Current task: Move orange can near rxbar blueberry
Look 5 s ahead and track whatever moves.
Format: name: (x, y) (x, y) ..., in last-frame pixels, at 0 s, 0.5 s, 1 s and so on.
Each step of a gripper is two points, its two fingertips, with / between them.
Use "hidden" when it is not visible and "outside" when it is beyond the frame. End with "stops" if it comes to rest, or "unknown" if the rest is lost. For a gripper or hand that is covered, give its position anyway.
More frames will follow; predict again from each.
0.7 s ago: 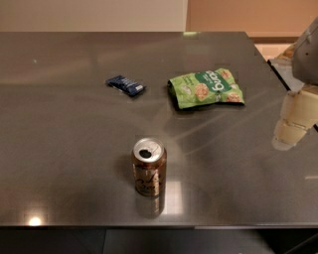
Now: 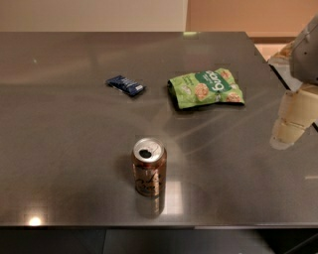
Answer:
robot gripper: (277, 146)/(269, 62) (262, 151)/(247, 63) (247, 155)/(225, 65) (221, 160)/(196, 73) (203, 168)/(174, 84) (191, 180)/(159, 97) (185, 189)/(150, 106) (177, 191)/(143, 115) (166, 182)/(141, 131) (158, 176)/(139, 142) (155, 174)/(137, 140)

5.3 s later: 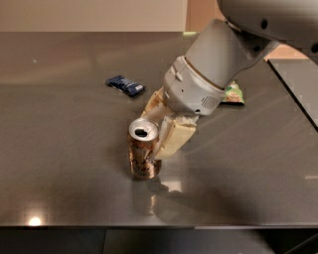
orange soda can: (145, 148) (147, 108) (147, 84) (142, 72) (137, 72) (134, 73) (133, 74) (137, 78) (140, 80) (141, 82) (142, 82)
robot gripper: (156, 157)/(139, 123) (154, 116)/(145, 84) (151, 91)/(146, 63) (144, 77)/(143, 52) (138, 76)/(138, 53) (135, 77)/(135, 55) (133, 79)/(134, 57) (137, 81)/(138, 60) (140, 83)/(141, 62) (141, 86)/(142, 65) (141, 87)/(143, 66)

